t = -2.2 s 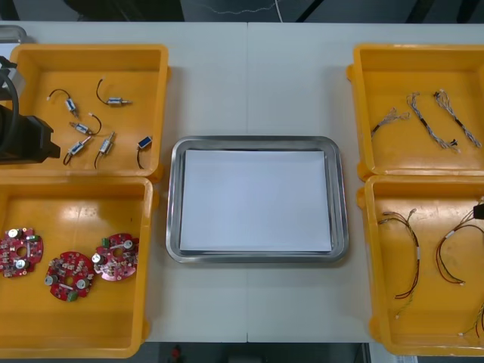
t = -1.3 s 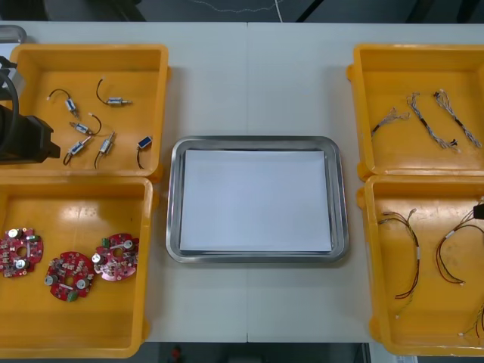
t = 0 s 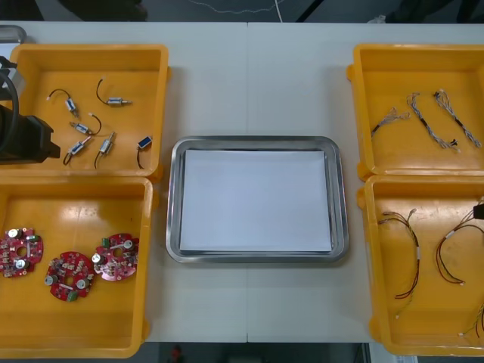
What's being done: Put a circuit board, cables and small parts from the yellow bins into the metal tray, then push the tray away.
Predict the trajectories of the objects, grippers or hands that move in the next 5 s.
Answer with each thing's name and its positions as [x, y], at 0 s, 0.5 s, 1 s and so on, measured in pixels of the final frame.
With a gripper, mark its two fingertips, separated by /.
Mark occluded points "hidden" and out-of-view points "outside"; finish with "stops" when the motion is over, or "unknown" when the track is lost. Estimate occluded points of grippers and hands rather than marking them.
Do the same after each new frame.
left gripper: [50, 143]/[50, 159] [50, 143]/[50, 159] [50, 143]/[50, 159] [55, 148]/[54, 164] [63, 156]/[60, 172] [63, 162]/[59, 177] [53, 179]/[47, 195] [43, 197]/[34, 212] [28, 224]/[17, 238] [22, 243]/[10, 258] [21, 250]/[8, 264]
right gripper: [474, 206]/[474, 219] [474, 206]/[474, 219] [474, 206]/[474, 219] [474, 206]/[474, 219] [474, 207]/[475, 219] [476, 209]/[476, 222] outside outside outside [481, 275]/[480, 285] [475, 278]/[482, 289]

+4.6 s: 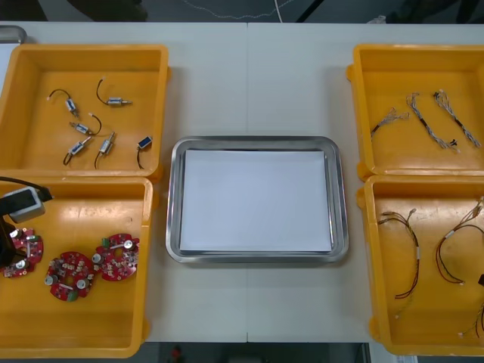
red circuit board: [20, 252] [20, 252] [20, 252] [20, 252] [20, 252] [20, 252] [20, 252] [14, 245] [21, 232] [50, 214] [103, 198]
red, black and yellow cable: [480, 312] [480, 312] [480, 311] [479, 309] [482, 310] hidden hidden [482, 219] [473, 217] [463, 215] [463, 214]
left gripper: [21, 247]/[9, 261] [21, 251]/[7, 265] [24, 262]/[10, 280] [26, 262]/[12, 280] [29, 260]/[15, 279] [26, 262]/[18, 274] [24, 262]/[19, 271] [17, 255]/[12, 263] [23, 243]/[18, 251] [53, 226]/[48, 234] [111, 208]/[105, 217]
right gripper: [481, 275]/[480, 285] [474, 278]/[482, 290] [471, 282]/[482, 295] [476, 286]/[482, 296] outside outside outside outside outside [462, 217]/[467, 222] [463, 216]/[467, 222]

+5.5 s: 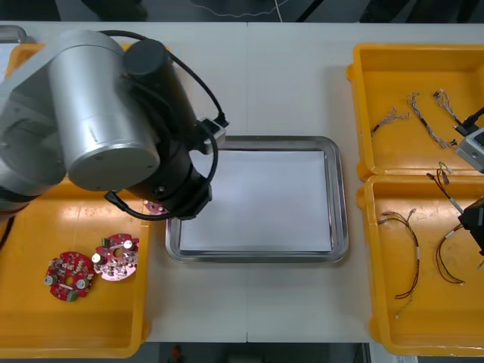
red circuit board: [164, 195] [185, 204] [206, 213] [215, 219] [212, 221] [209, 222] stops
red, black and yellow cable: [463, 214] [463, 214] [463, 214] [463, 214] [463, 214] [462, 213] [439, 207] [380, 214] [327, 214] [303, 217] [298, 220]
left gripper: [181, 201]/[176, 209] [202, 208]/[197, 216] [223, 215]/[218, 223] [232, 220]/[227, 228] [232, 218]/[224, 232] [233, 213]/[222, 231] [223, 182]/[212, 199] [176, 130]/[161, 144] [110, 102]/[91, 112] [74, 92]/[55, 102] [69, 90]/[49, 100]
right gripper: [463, 216]/[467, 222] [463, 216]/[467, 222] [463, 216]/[467, 222] [463, 216]/[467, 222] [463, 216]/[467, 222] [462, 215]/[467, 221] [440, 209]/[443, 215] [385, 214]/[385, 221] [333, 214]/[333, 221] [307, 221]/[307, 227] [302, 225]/[302, 231]

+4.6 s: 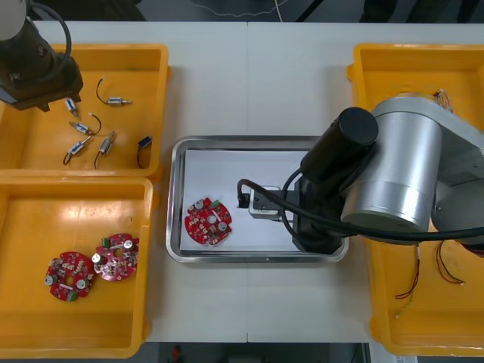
small metal solenoid: [68, 104] [68, 104] [68, 104] [68, 104] [68, 104] [69, 104] [69, 95] [82, 90] [140, 103] [184, 129] [199, 157]
left gripper: [69, 91]/[49, 101] [69, 90]/[50, 100] [70, 91]/[51, 100] [77, 97]/[58, 107] [76, 102]/[64, 109] [74, 104]/[65, 109] [73, 93]/[64, 97] [87, 88]/[77, 90] [145, 100]/[135, 101] [189, 127]/[179, 126] [203, 157]/[194, 155]
right gripper: [303, 222]/[303, 228] [301, 225]/[301, 231] [299, 228]/[299, 234] [296, 228]/[296, 235] [294, 225]/[294, 240] [300, 216]/[299, 236] [322, 188]/[321, 208] [356, 145]/[362, 162] [414, 108]/[429, 121] [451, 105]/[464, 115] [468, 92]/[476, 102]

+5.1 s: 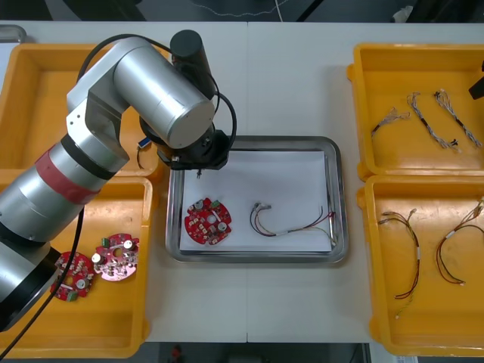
small metal solenoid: [200, 163] hidden hidden [218, 174] stops
left gripper: [205, 163]/[196, 161] [216, 168]/[206, 168] [222, 169]/[209, 170] [221, 162]/[202, 164] [208, 149]/[189, 150] [157, 119]/[137, 120] [108, 106]/[90, 102] [92, 109]/[76, 100] [88, 112]/[72, 101] [88, 123]/[73, 111] [92, 133]/[77, 120]
right gripper: [470, 89]/[478, 99] outside outside outside [477, 106]/[482, 115] [467, 108]/[478, 117] [459, 120]/[473, 127] [452, 132]/[470, 128] [452, 133]/[469, 127] [457, 133]/[467, 128] [462, 127]/[468, 123]

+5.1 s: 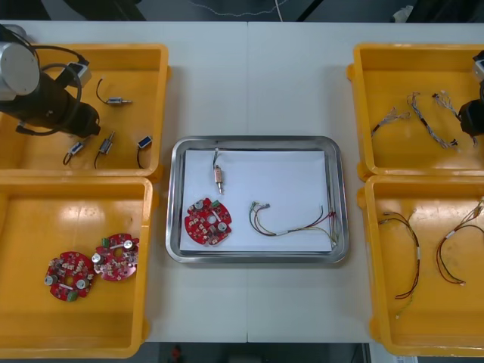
small metal solenoid: hidden hidden [84, 128] hidden hidden [53, 108] [59, 103] [80, 109] [90, 112] [94, 113] [96, 113]
grey twisted cable: [458, 118] [467, 92] [469, 77] [449, 69] [391, 94] [328, 147] [293, 162] [291, 164] [286, 170] stops
left gripper: [93, 134]/[78, 121] [93, 137]/[79, 123] [90, 137]/[78, 126] [86, 132]/[77, 127] [77, 122]/[68, 118] [58, 108]/[49, 104] [64, 101]/[55, 98] [85, 107]/[76, 103] [95, 111]/[86, 107] [99, 111]/[90, 108] [102, 112]/[93, 108]
right gripper: [464, 126]/[470, 122] [476, 98]/[482, 94] [481, 91]/[482, 87] outside [406, 99]/[410, 93] [343, 148]/[344, 141] [306, 164]/[307, 157] [301, 167]/[302, 161] [298, 174]/[299, 167] [306, 176]/[307, 167] [316, 178]/[317, 164]

